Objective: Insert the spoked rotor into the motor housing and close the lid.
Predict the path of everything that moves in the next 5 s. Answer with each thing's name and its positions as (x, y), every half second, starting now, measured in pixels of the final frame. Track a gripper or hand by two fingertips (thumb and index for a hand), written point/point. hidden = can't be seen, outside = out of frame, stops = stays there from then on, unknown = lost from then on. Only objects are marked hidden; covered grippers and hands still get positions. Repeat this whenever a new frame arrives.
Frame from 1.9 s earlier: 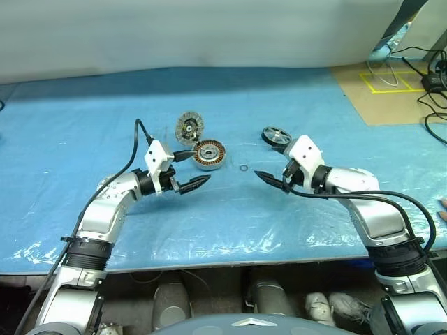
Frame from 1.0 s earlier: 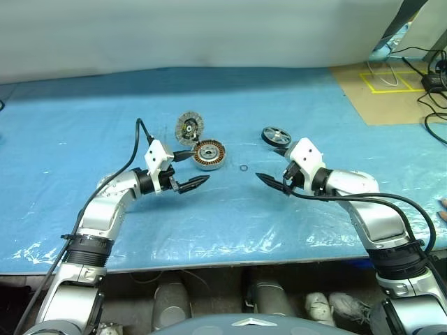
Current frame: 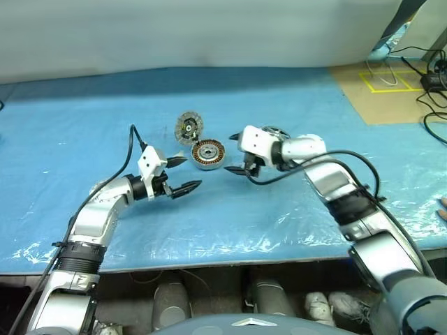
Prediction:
motor housing with copper coils: (209, 154) (209, 154) (208, 154) (208, 154) (220, 174) (229, 181) stops
round motor lid with circuit board: (189, 128) (189, 128) (189, 128) (188, 128) (195, 156) (203, 168) stops
left gripper: (188, 158)/(203, 181) (179, 169)/(195, 189) (183, 170)/(199, 191) (187, 171)/(203, 192) (189, 172)/(205, 194) (194, 174)/(208, 197) (194, 174)/(208, 198) (195, 176)/(207, 199) (196, 177)/(207, 201) (192, 181)/(203, 205) (195, 182)/(206, 206)
right gripper: (228, 137)/(223, 167) (214, 146)/(212, 167) (214, 150)/(213, 166) (213, 153)/(215, 166) (227, 169)/(228, 182) (235, 175)/(235, 188) (240, 168)/(242, 187) (275, 166)/(265, 180) (276, 177)/(266, 191) (267, 162)/(259, 179) (248, 164)/(251, 183)

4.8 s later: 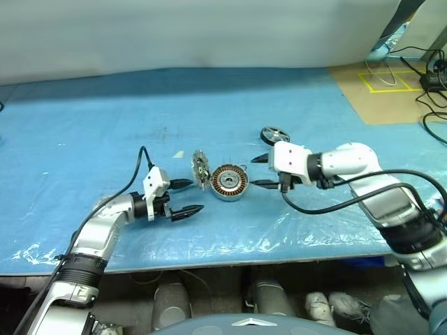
motor housing with copper coils: (230, 182) (229, 182) (229, 181) (229, 181) (233, 183) (238, 185) (243, 188) (235, 185) (231, 184) (229, 185) (227, 185)
round motor lid with circuit board: (200, 169) (200, 169) (200, 169) (200, 169) (207, 166) (216, 162) (225, 159) (225, 153) stops
left gripper: (194, 181)/(205, 206) (196, 182)/(207, 207) (197, 180)/(210, 204) (197, 178)/(212, 203) (199, 179)/(214, 203) (202, 179)/(215, 204) (204, 180)/(217, 204) (207, 183)/(220, 207) (207, 178)/(220, 202) (204, 174)/(217, 198) (201, 170)/(214, 194)
right gripper: (250, 161)/(249, 182) (245, 168)/(255, 185) (233, 172)/(252, 188) (228, 174)/(251, 189) (232, 178)/(252, 191) (238, 182)/(253, 193) (243, 186)/(255, 195) (235, 182)/(243, 193) (237, 178)/(240, 190) (252, 169)/(249, 182) (267, 160)/(258, 175)

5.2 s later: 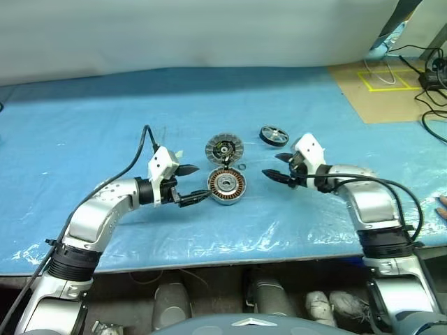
small black ring washer: (242, 167) (242, 167) (242, 167) (245, 165) (249, 165) (226, 174) (223, 180) (223, 181) (225, 183) stops
left gripper: (199, 168)/(212, 192) (189, 180)/(200, 204) (187, 184)/(198, 208) (190, 181)/(200, 206) (192, 180)/(203, 205) (199, 177)/(208, 204) (201, 176)/(211, 203) stops
right gripper: (275, 156)/(262, 171) (253, 161)/(244, 176) (246, 158)/(237, 170) (247, 162)/(242, 167) (251, 162)/(247, 168) (226, 170)/(224, 177) (223, 176)/(221, 183) (223, 177)/(220, 184) (226, 172)/(221, 186) (229, 167)/(228, 172) (226, 174)/(225, 178)

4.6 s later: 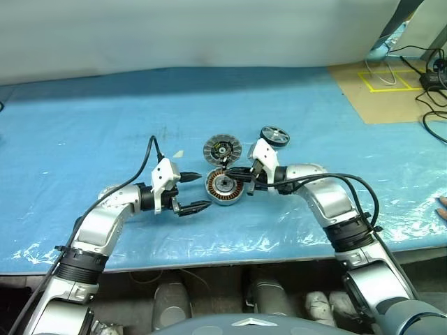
round motor lid with circuit board: (223, 150) (225, 151) (227, 152) (221, 152) (221, 152) (223, 152) (225, 153) (228, 152) (231, 153) stops
right gripper: (226, 170)/(225, 174) (226, 175)/(225, 179) (226, 179)/(225, 184) (227, 165)/(226, 168) (224, 180)/(223, 184) (222, 179)/(221, 183) (220, 178)/(219, 181) (217, 174)/(216, 177) (222, 179)/(221, 182) (225, 182)/(224, 185) (225, 178)/(225, 181)
human hand: (439, 199)/(437, 211) (439, 201)/(437, 213) (439, 204)/(437, 215) (440, 201)/(437, 213) (439, 201)/(437, 213) (436, 202)/(434, 213) (439, 203)/(437, 215) (443, 206)/(441, 217) (443, 208)/(441, 220) (443, 214)/(441, 226) (437, 211)/(435, 223)

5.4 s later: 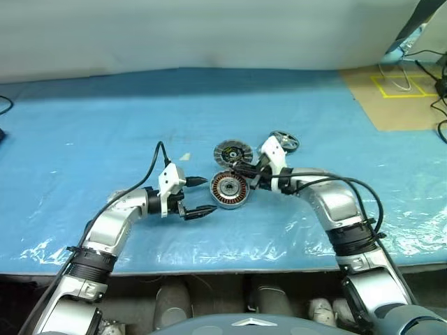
motor housing with copper coils: (230, 190) (225, 187) (224, 186) (224, 186) (224, 186) (225, 184) stops
round motor lid with circuit board: (233, 154) (228, 151) (227, 151) (227, 151) (228, 150) (228, 149) (226, 147) stops
small black ring washer: (229, 186) (224, 183) (223, 183) (223, 183) (224, 183) (225, 181) stops
right gripper: (233, 166)/(232, 170) (232, 173)/(231, 176) (228, 178)/(227, 181) (228, 182)/(227, 185) (227, 180)/(226, 183) (227, 178)/(227, 181) (226, 175)/(226, 178) (225, 175)/(224, 178) (227, 168)/(226, 171) (224, 169)/(224, 172) (226, 172)/(226, 175)

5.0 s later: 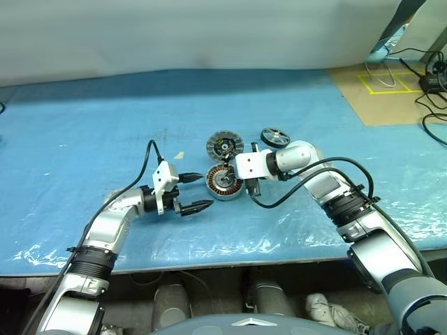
left gripper: (205, 176)/(214, 201) (207, 172)/(217, 199) (210, 170)/(221, 196) (210, 173)/(221, 198) (211, 169)/(223, 195) (211, 168)/(223, 193) (212, 169)/(223, 195) (213, 172)/(224, 198) (211, 175)/(223, 201) (212, 177)/(223, 203) (210, 172)/(220, 198)
right gripper: (226, 172)/(226, 175) (226, 172)/(226, 176) (224, 174)/(226, 177) (224, 174)/(226, 178) (222, 172)/(227, 179) (216, 169)/(230, 183) (216, 167)/(233, 183) (211, 168)/(231, 183) (205, 165)/(226, 181) (208, 165)/(230, 178) (213, 149)/(233, 165)

